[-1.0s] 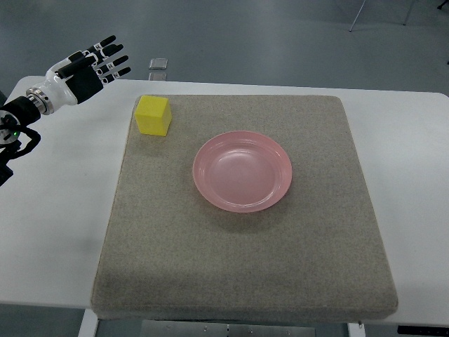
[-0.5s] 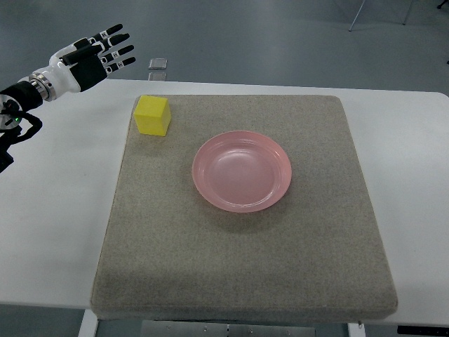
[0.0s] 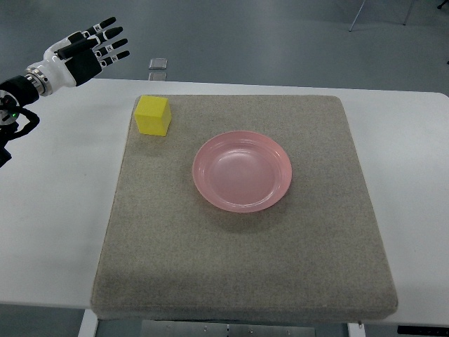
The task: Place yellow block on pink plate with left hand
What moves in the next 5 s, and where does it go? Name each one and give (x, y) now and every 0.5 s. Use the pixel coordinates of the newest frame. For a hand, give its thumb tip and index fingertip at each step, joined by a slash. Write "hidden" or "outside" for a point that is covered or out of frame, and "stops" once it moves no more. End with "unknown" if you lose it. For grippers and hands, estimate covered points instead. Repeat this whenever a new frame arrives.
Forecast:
yellow block: (153, 116) (153, 116) (153, 116) (153, 116) (153, 116) (152, 116) (167, 110) (213, 134) (236, 156) (240, 166) (240, 166)
black and white robot hand: (121, 29)/(115, 19) (141, 67)/(136, 38) (154, 105)/(161, 61) (153, 125)/(170, 80) (153, 130)/(174, 87) (154, 131)/(170, 102) (169, 123)/(184, 100) (212, 149)/(234, 127) (231, 170)/(260, 145) (222, 162)/(261, 115) (197, 89)/(203, 38)

